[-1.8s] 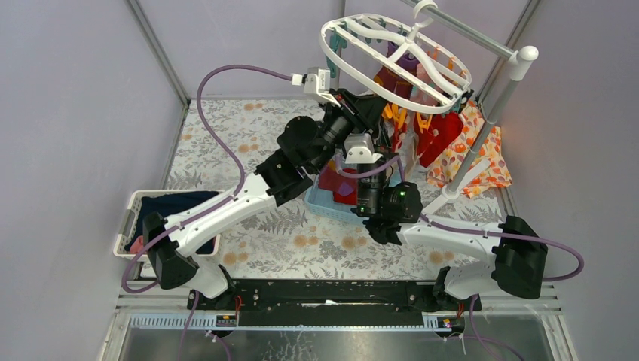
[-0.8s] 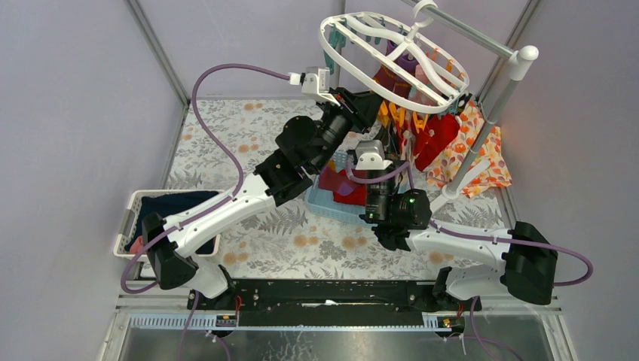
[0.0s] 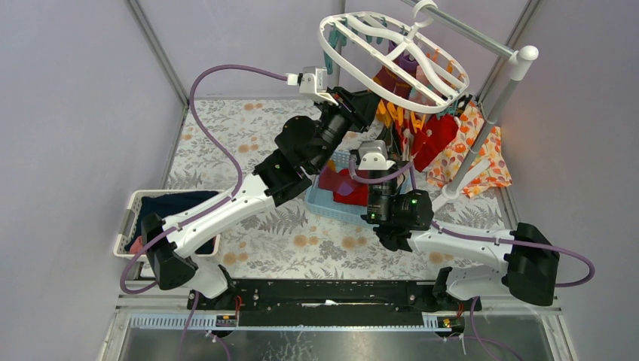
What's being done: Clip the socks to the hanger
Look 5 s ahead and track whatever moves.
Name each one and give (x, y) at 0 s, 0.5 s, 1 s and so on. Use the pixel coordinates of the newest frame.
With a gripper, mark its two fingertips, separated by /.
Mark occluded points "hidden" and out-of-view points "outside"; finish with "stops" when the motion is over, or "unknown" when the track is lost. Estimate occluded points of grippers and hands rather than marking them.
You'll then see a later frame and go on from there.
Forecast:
maroon, purple and orange sock: (386, 145) (384, 146) (376, 146) (380, 141) (383, 137) (384, 135) (382, 135) (382, 135) stops
robot's left gripper: (371, 90)/(377, 90) (371, 91)/(376, 91) (372, 83)/(378, 82) (378, 72)/(384, 71) (375, 73)/(380, 71) (374, 75)/(379, 74) (372, 75)/(377, 73) (372, 75)/(377, 73) (370, 76)/(375, 74) (369, 78)/(374, 75) (365, 83)/(375, 77)
robot's right gripper: (391, 121)/(391, 121) (387, 122)/(387, 122) (375, 125)/(375, 125) (389, 112)/(389, 112) (393, 107)/(393, 107) (400, 108)/(400, 108) (395, 105)/(395, 105) (392, 104)/(392, 104) (388, 104)/(388, 104) (383, 103)/(383, 103) (381, 103)/(381, 103)

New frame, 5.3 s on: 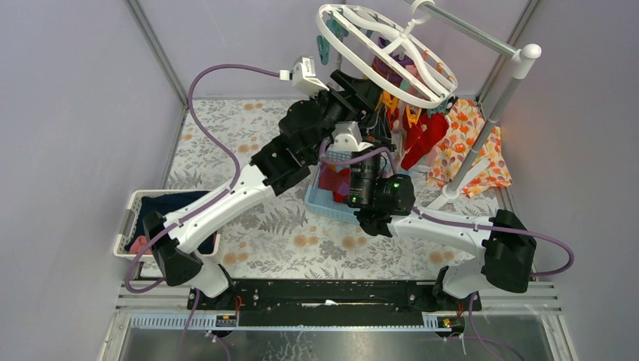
maroon, purple and orange sock: (377, 137) (368, 137) (361, 139) (354, 142) (357, 145) (350, 140) (353, 142) stops
robot's left gripper: (360, 89)/(379, 78) (346, 100)/(370, 90) (321, 122)/(347, 125) (298, 161)/(323, 171) (299, 180)/(321, 187) (302, 192)/(320, 202) (295, 159)/(315, 165) (309, 98)/(326, 103) (326, 67)/(340, 77) (327, 59)/(342, 68) (331, 63)/(339, 66)
robot's right gripper: (379, 103)/(382, 103) (358, 117)/(391, 112) (347, 166)/(383, 153) (366, 202)/(401, 182) (358, 226)/(388, 203) (370, 228)/(401, 210) (413, 205)/(441, 200) (422, 192)/(457, 189) (412, 196)/(450, 190) stops

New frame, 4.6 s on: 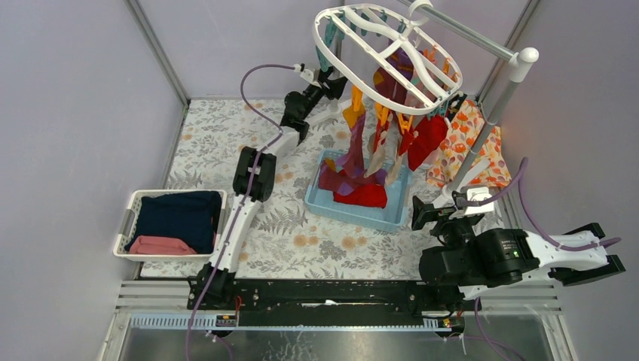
white round clip hanger: (387, 62) (387, 62) (382, 69) (372, 83) (351, 89) (326, 92) stops
metal rack with white joints: (426, 89) (425, 88) (421, 92) (407, 96) (376, 99) (346, 101) stops
maroon, purple and orange sock: (353, 146) (356, 147) (349, 154) (354, 173) (358, 182) (341, 185) (357, 186) (353, 185) (355, 185) (347, 186) (344, 186)
robot's left gripper: (329, 62)/(343, 69) (330, 63)/(336, 65) (323, 71)/(329, 73) (298, 89)/(304, 90) (271, 103)/(278, 102) (250, 117)/(258, 114) (243, 124)/(266, 114) (245, 128)/(267, 124) (251, 133)/(272, 134) (255, 136)/(276, 139) (252, 142)/(276, 148)
robot's right gripper: (413, 196)/(451, 191) (412, 196)/(449, 191) (416, 195)/(453, 190) (417, 188)/(457, 181) (448, 179)/(487, 174) (436, 185)/(473, 171) (415, 194)/(451, 164) (418, 209)/(441, 154) (409, 209)/(442, 147) (414, 67)/(486, 66) (474, 91)/(532, 93)

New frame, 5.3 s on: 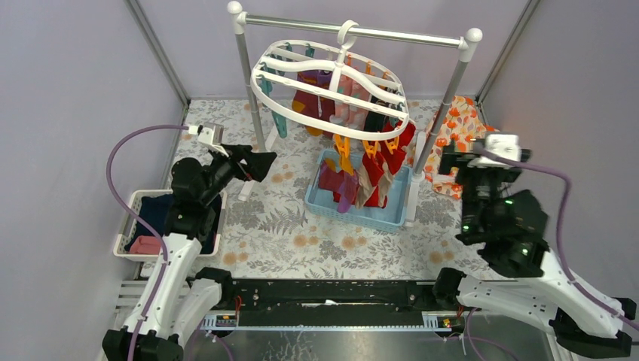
white round clip hanger: (330, 93) (330, 93) (330, 93) (331, 91) (340, 85) (352, 78) (359, 78) stops
metal rack with white joints: (350, 100) (350, 100) (350, 100) (351, 99) (356, 94) (362, 89) stops
maroon, purple and orange sock: (346, 186) (345, 186) (346, 187) (345, 185) (352, 178) (365, 168) (392, 164) (401, 161) (401, 161) (397, 166) (392, 166)
robot's left gripper: (254, 145)/(277, 152) (253, 150)/(276, 157) (253, 151)/(276, 158) (253, 152)/(276, 158) (255, 153)/(278, 160) (260, 155)/(281, 162) (269, 160)/(286, 168) (291, 176)/(305, 181) (324, 199)/(336, 202) (339, 179)/(352, 184) (348, 175)/(360, 181)
robot's right gripper: (452, 138)/(496, 139) (450, 140)/(473, 142) (448, 145)/(453, 147) (426, 149)/(427, 149) (422, 149)/(423, 149) (439, 129)/(440, 130) (443, 124)/(448, 126) (434, 149)/(448, 152) (412, 174)/(426, 176) (415, 179)/(431, 182) (412, 182)/(427, 186)

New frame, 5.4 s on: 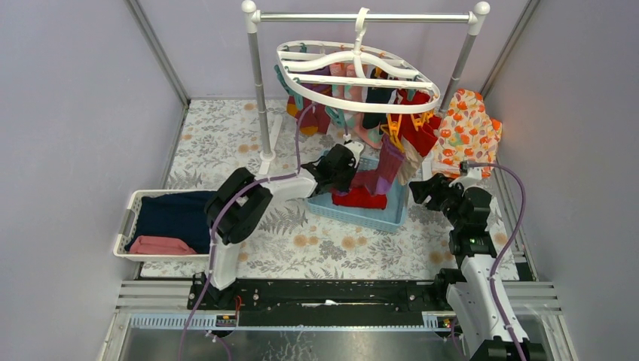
maroon, purple and orange sock: (387, 166) (382, 166) (373, 169) (376, 170) stops
maroon, purple and orange sock: (350, 179) (345, 180) (337, 186) (334, 193) (334, 196) (317, 188) (314, 184) (311, 179) (308, 176) (315, 182) (328, 187)
robot's left gripper: (350, 181)/(350, 181) (346, 165)/(346, 165) (337, 175)/(337, 175) (338, 176)/(338, 176) (332, 173)/(332, 173) (313, 164)/(313, 164) (311, 163)/(311, 163) (306, 158)/(306, 158) (301, 158)/(301, 158) (295, 162)/(292, 150) (274, 176)/(285, 186)
robot's right gripper: (411, 182)/(426, 185) (402, 185)/(420, 184) (400, 195)/(416, 191) (382, 217)/(393, 204) (345, 240)/(356, 220) (325, 246)/(340, 219) (306, 222)/(322, 199) (291, 204)/(310, 187) (297, 180)/(302, 177) (308, 184)/(308, 184) (334, 172)/(334, 172)

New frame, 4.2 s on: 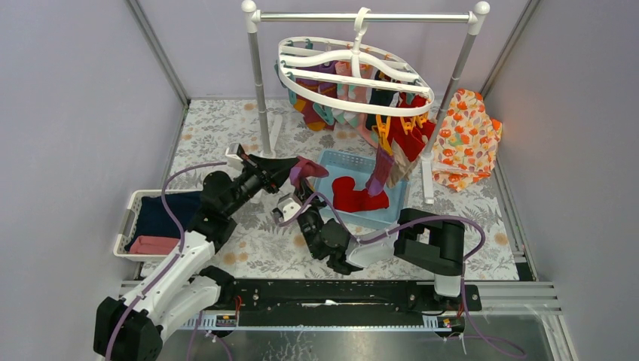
maroon, purple and orange sock: (307, 176) (323, 187) (332, 188) (338, 193) (337, 196) (335, 196) (290, 198) (275, 194) (283, 191) stops
robot's left gripper: (299, 158)/(299, 158) (282, 167)/(287, 156) (276, 180)/(288, 195) (306, 179)/(309, 191) (326, 188)/(325, 193) (327, 195)/(327, 195) (292, 170)/(292, 170) (287, 170)/(287, 170) (285, 161)/(285, 161) stops
robot's right gripper: (300, 178)/(300, 178) (320, 180)/(320, 180) (331, 179)/(331, 179) (344, 181)/(344, 181) (340, 183)/(340, 183) (339, 184)/(340, 184) (312, 205)/(342, 185) (276, 180)/(299, 149) (299, 214)/(303, 181) (296, 198)/(304, 169) (294, 180)/(295, 175)

